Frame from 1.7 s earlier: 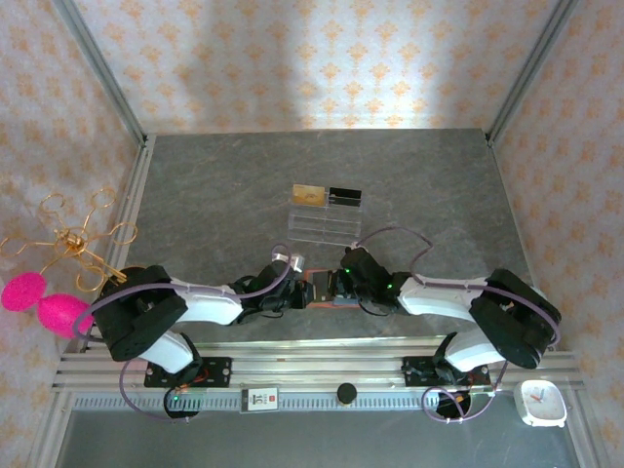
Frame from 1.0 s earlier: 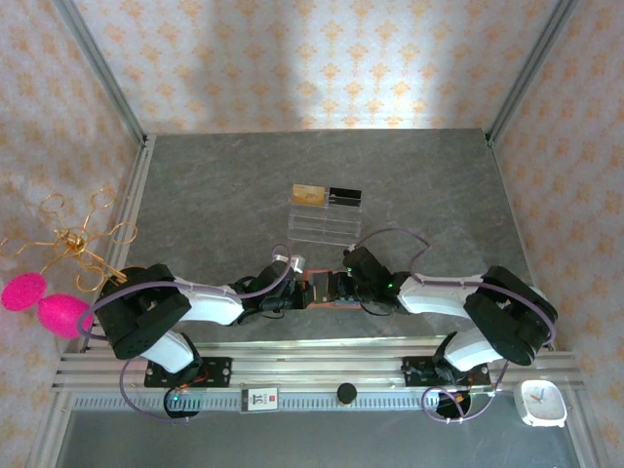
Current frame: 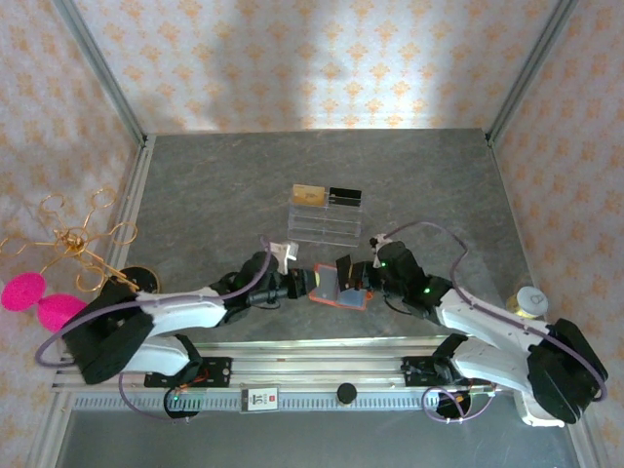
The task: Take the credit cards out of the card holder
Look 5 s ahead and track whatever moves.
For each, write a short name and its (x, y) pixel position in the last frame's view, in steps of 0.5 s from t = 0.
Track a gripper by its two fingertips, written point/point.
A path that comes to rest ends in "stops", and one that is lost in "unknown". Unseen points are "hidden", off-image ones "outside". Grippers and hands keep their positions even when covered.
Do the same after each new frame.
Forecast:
black credit card: (344, 273) (330, 263) (315, 253) (310, 247) (316, 240) (325, 230) (334, 220) (329, 215) (329, 207) stops
robot's left gripper: (313, 278)/(318, 277) (301, 260)/(306, 262) (301, 255)/(302, 258) (304, 256)/(304, 256) (320, 215)/(320, 215) (338, 203)/(338, 203) (351, 205)/(351, 205) (334, 206)/(334, 206) (338, 195)/(338, 195) stops
robot's right gripper: (352, 270)/(352, 270) (334, 255)/(334, 255) (326, 244)/(326, 244) (320, 246)/(320, 245) (364, 227)/(365, 227) (398, 240)/(398, 240) (407, 246)/(407, 246) (406, 250)/(406, 250) stops

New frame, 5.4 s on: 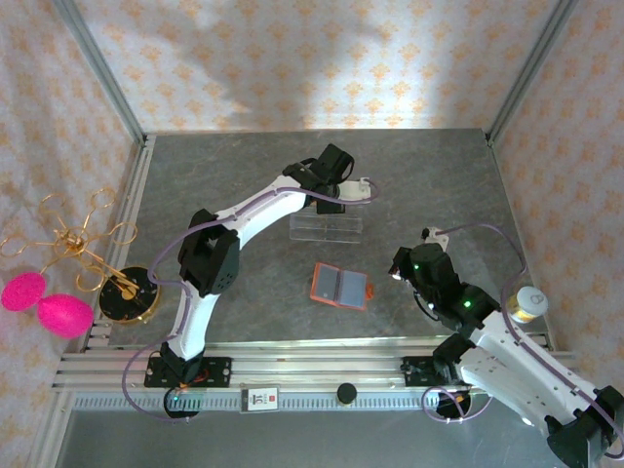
black credit card: (331, 209) (336, 202) (344, 193) stops
robot's left gripper: (339, 197)/(339, 197) (341, 182)/(343, 191) (343, 164)/(347, 175) (304, 128)/(334, 146) (284, 186)/(317, 196) (276, 196)/(308, 203) (280, 212)/(309, 216) (277, 234)/(298, 232) (278, 241)/(298, 239) (293, 265)/(313, 265) (286, 266)/(298, 266)
robot's right gripper: (401, 251)/(401, 251) (398, 250)/(399, 251) (394, 250)/(399, 252) (362, 229)/(362, 229) (341, 201)/(342, 201) (343, 190)/(343, 190) (343, 187)/(352, 189) (354, 223)/(384, 228) (375, 222)/(400, 236) (344, 264)/(364, 265) (316, 274)/(331, 270)

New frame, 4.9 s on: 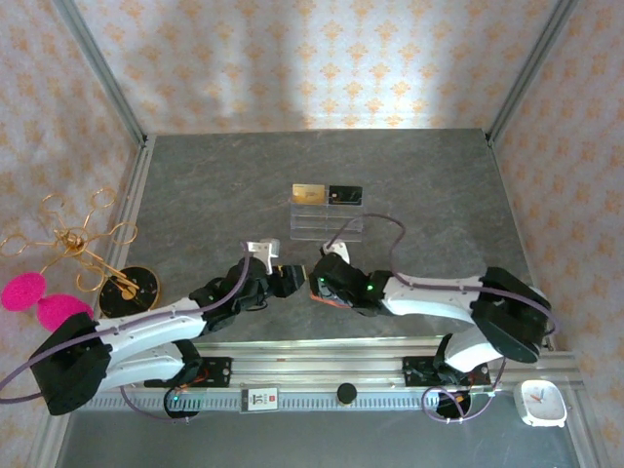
orange card holder: (340, 287) (340, 288) (333, 290) (330, 290) stops
robot's left gripper: (289, 268)/(303, 268) (285, 270)/(295, 269) (303, 283)/(308, 283) (309, 289)/(309, 289) (334, 290)/(335, 290) (345, 299)/(345, 299) (339, 300)/(339, 300) (307, 291)/(307, 291) stops
robot's right gripper: (316, 276)/(334, 272) (320, 282)/(331, 279) (321, 279)/(321, 279) (314, 280)/(322, 278) (341, 271)/(354, 272) (354, 281)/(357, 281) (350, 292)/(350, 292) (347, 289)/(347, 289) (331, 281)/(340, 280) (321, 285)/(328, 285) (322, 286)/(326, 286)

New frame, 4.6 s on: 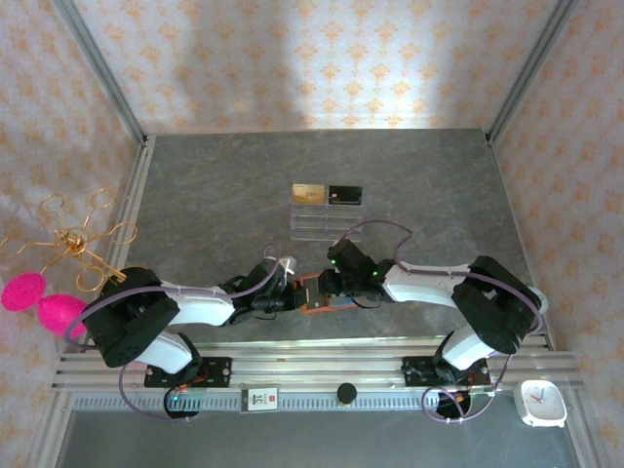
orange card holder: (327, 291) (328, 291) (329, 291) (331, 291) (332, 292) (333, 292) (336, 292) (338, 293) (339, 293) (343, 293) (351, 292)
black credit card: (316, 292) (317, 292) (319, 292) (322, 292) (325, 292) (326, 292) (330, 292) (330, 293) (330, 294) (333, 294) (342, 293)
robot's right gripper: (322, 285)/(329, 285) (323, 286)/(326, 285) (330, 285)/(330, 285) (335, 286)/(335, 286) (334, 286)/(334, 286) (334, 287)/(336, 287) (340, 287)/(340, 287) (349, 288)/(349, 288) (337, 290)/(337, 290) (340, 288)/(340, 288) (352, 286)/(353, 286)

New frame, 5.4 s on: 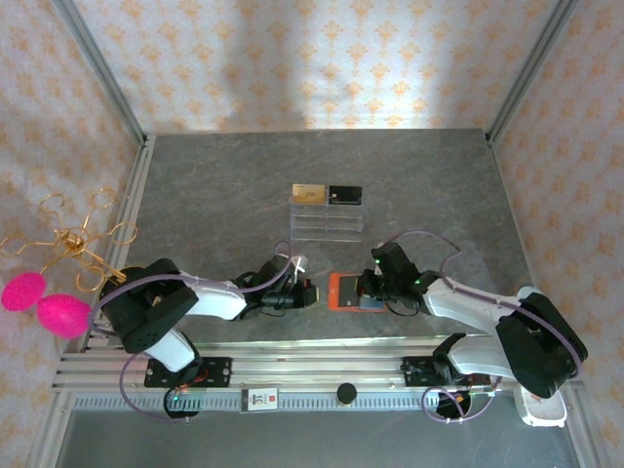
orange card holder: (358, 292) (347, 292) (342, 292) (342, 292) (341, 292) (342, 292) stops
black credit card: (349, 292) (337, 293) (330, 293) (330, 293) (330, 293) (336, 292) (339, 291) (352, 281) (355, 262) (342, 243) (333, 235)
robot's left gripper: (318, 294)/(318, 294) (325, 294)/(325, 294) (324, 295)/(324, 295) (323, 295)/(323, 295) (324, 295)/(324, 295) (323, 295)/(323, 295) (324, 295)/(324, 295) (326, 294)/(326, 294) (320, 284)/(323, 284) (309, 259)/(315, 261) (308, 251)/(311, 255)
robot's right gripper: (359, 286)/(359, 286) (339, 287)/(339, 287) (339, 282)/(344, 283) (338, 290)/(342, 290) (339, 290)/(339, 290) (347, 288)/(347, 288) (343, 288)/(349, 289) (356, 279)/(356, 279) (363, 258)/(363, 258) (349, 235)/(349, 235) (342, 233)/(342, 233)

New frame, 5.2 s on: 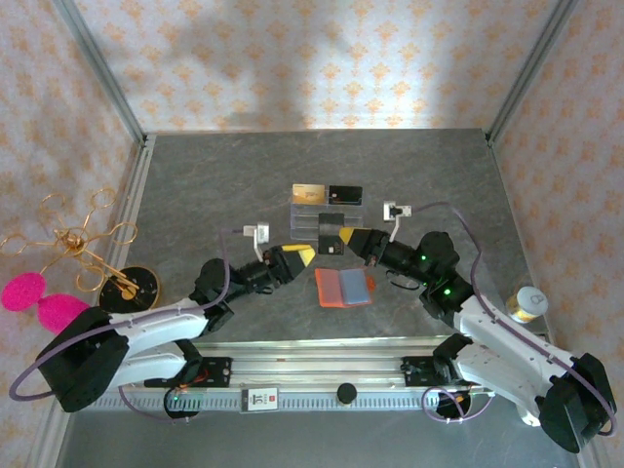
black credit card: (331, 234) (329, 234) (333, 216) (342, 185) (348, 170) (348, 179) (348, 188) (349, 192) (347, 193) (345, 189) (344, 188)
robot's left gripper: (311, 248)/(314, 251) (319, 247)/(319, 248) (325, 216)/(325, 216) (340, 181)/(340, 181) (340, 182)/(340, 182) (339, 196)/(339, 196) (339, 186)/(339, 186) (342, 186)/(342, 186) (341, 186)/(341, 186) (338, 176)/(341, 187) (313, 129)/(338, 157)
robot's right gripper: (341, 231)/(341, 231) (336, 233)/(336, 233) (365, 230)/(366, 230) (380, 245)/(382, 245) (381, 248)/(383, 249) (384, 248)/(386, 249) (383, 249)/(384, 249) (383, 249)/(384, 250) (382, 248)/(383, 248) (377, 245)/(386, 248) (375, 235)/(403, 246)

